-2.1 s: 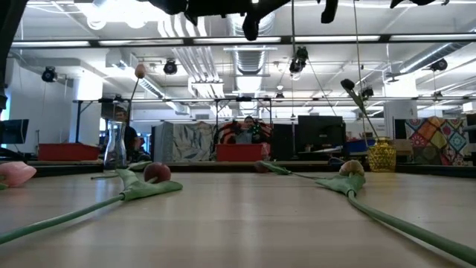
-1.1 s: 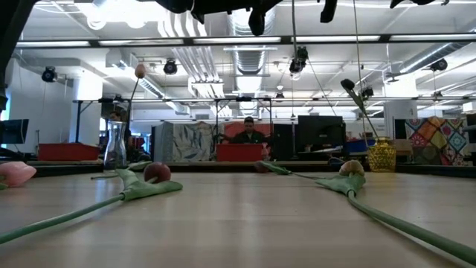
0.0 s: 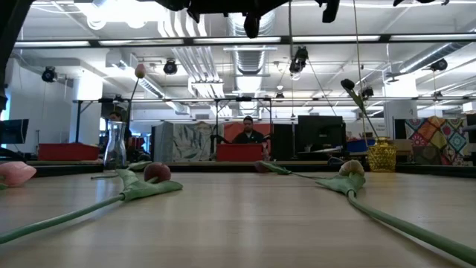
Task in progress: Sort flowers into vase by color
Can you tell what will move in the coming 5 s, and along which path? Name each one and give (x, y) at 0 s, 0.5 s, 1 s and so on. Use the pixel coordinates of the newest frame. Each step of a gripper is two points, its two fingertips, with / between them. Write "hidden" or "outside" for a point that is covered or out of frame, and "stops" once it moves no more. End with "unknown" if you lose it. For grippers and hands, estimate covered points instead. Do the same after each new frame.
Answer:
pink tulip: (290, 10) (256, 19) (185, 19) (152, 33) (118, 48) (119, 52) (120, 56) (121, 60) (121, 69) (120, 77) (108, 84)
pale peach tulip: (131, 103) (131, 103) (131, 103) (131, 103) (131, 103) (131, 103) (131, 103) (131, 103) (131, 103) (128, 103) (114, 103)
clear glass vase: (115, 148) (115, 148) (115, 148) (115, 148) (115, 148) (115, 148) (115, 148) (115, 148) (115, 148) (113, 148) (100, 148)
robot's left gripper: outside (256, 14)/(256, 14) (177, 25)/(177, 25) (126, 33)/(126, 33) (120, 49)/(120, 49) (119, 57)/(119, 57) (121, 60)/(121, 60) (123, 62)/(123, 62) (121, 69)/(121, 69) (121, 79)/(121, 79) (106, 83)/(106, 83)

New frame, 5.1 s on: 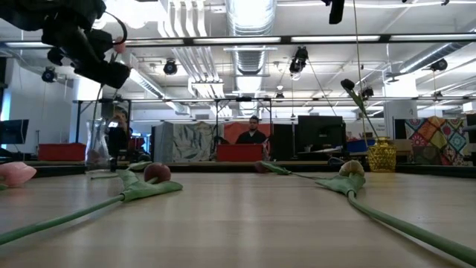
pink tulip: (106, 86) (105, 86) (116, 88) (122, 90) (121, 92) stops
robot's left gripper: (103, 82)/(103, 82) (105, 84)/(105, 84) (116, 88)/(116, 88) (121, 89)/(124, 89) (114, 75)/(120, 76) (115, 61)/(120, 59) (137, 64)/(139, 62) (138, 105)/(140, 104) (148, 104)/(151, 103) (154, 95)/(156, 93) (154, 95)/(156, 93)
robot's right gripper: outside outside outside outside outside outside outside (299, 20)/(300, 24) (306, 89)/(307, 91) (286, 144)/(296, 147) (282, 166)/(292, 167)

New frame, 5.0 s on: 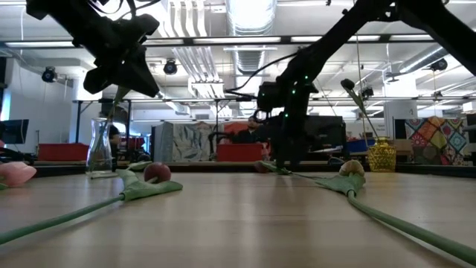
dark red tulip: (283, 170) (282, 170) (291, 101) (350, 40) (361, 33) (368, 32) (352, 48) (332, 69) (321, 82) (326, 85) (334, 83)
robot's right gripper: (282, 166)/(292, 167) (283, 170)/(287, 171) (283, 108)/(283, 108) (359, 33)/(359, 33) (355, 25)/(355, 25) (363, 32)/(363, 32) (339, 44)/(339, 44) (317, 81)/(317, 81) (321, 82)/(321, 82) (322, 82)/(322, 82) (331, 78)/(331, 78)

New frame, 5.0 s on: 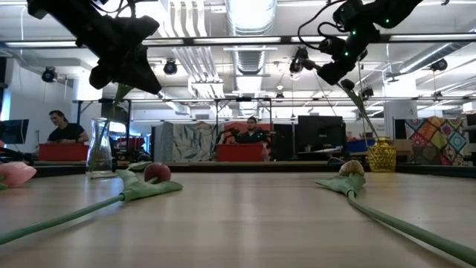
dark red tulip: (334, 83) (352, 65) (367, 41) (383, 36) (368, 42) (394, 29) (417, 33) (411, 40) (404, 51) (405, 56) (405, 48)
robot's right gripper: (331, 78)/(331, 78) (350, 61)/(350, 61) (362, 35)/(362, 35) (377, 34)/(377, 34) (358, 48)/(358, 48) (376, 18)/(376, 18) (414, 16)/(414, 16) (402, 29)/(402, 29) (397, 49)/(397, 49) (405, 54)/(405, 54) (400, 45)/(400, 45)

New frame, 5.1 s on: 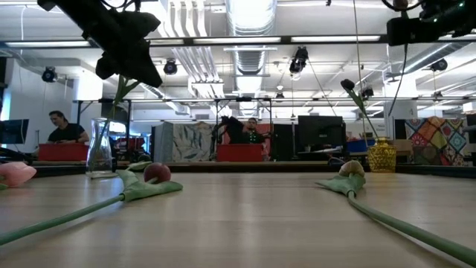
dark red tulip: (405, 46) (406, 47) (411, 40) (388, 33) (354, 44) (326, 64) (331, 80) (337, 87) (340, 90) (342, 87) (345, 95)
robot's right gripper: (398, 46)/(398, 46) (406, 46)/(406, 46) (403, 30)/(403, 30) (373, 23)/(373, 23) (338, 36)/(338, 36) (318, 60)/(318, 60) (329, 77)/(329, 77) (333, 84)/(333, 84) (336, 87)/(336, 87) (340, 84)/(340, 84) (339, 90)/(339, 90)

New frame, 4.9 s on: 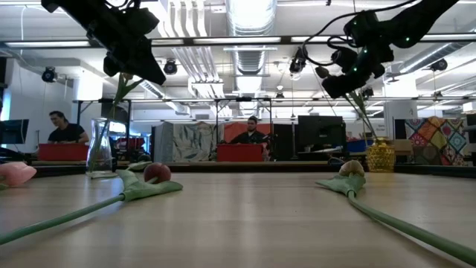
dark red tulip: (345, 96) (344, 93) (343, 103) (340, 113) (338, 112) (338, 112) (338, 112) hidden hidden hidden hidden
yellow textured glass vase: (380, 156) (368, 156) (363, 156) stops
pale yellowish tulip: (372, 204) (372, 204) (372, 204) (372, 204) (372, 204) (372, 204) (372, 204) (372, 203) (373, 202) (344, 165) (271, 72)
robot's left gripper: (162, 83)/(163, 82) (162, 83)/(163, 81) (162, 82)/(163, 81) (162, 82)/(163, 81) (166, 79)/(167, 77) (156, 94)/(157, 92) (157, 96)/(157, 96) (147, 89)/(147, 89) (146, 87)/(146, 87) (151, 80)/(151, 80) (180, 13)/(180, 13)
robot's right gripper: (341, 91)/(341, 91) (337, 82)/(337, 82) (338, 93)/(343, 92) (340, 89)/(350, 87) (333, 61)/(341, 61) (324, 49)/(324, 50) (338, 57)/(338, 57) (345, 111)/(365, 119) (324, 173)/(354, 180) (324, 158)/(325, 158) (245, 38)/(246, 38)

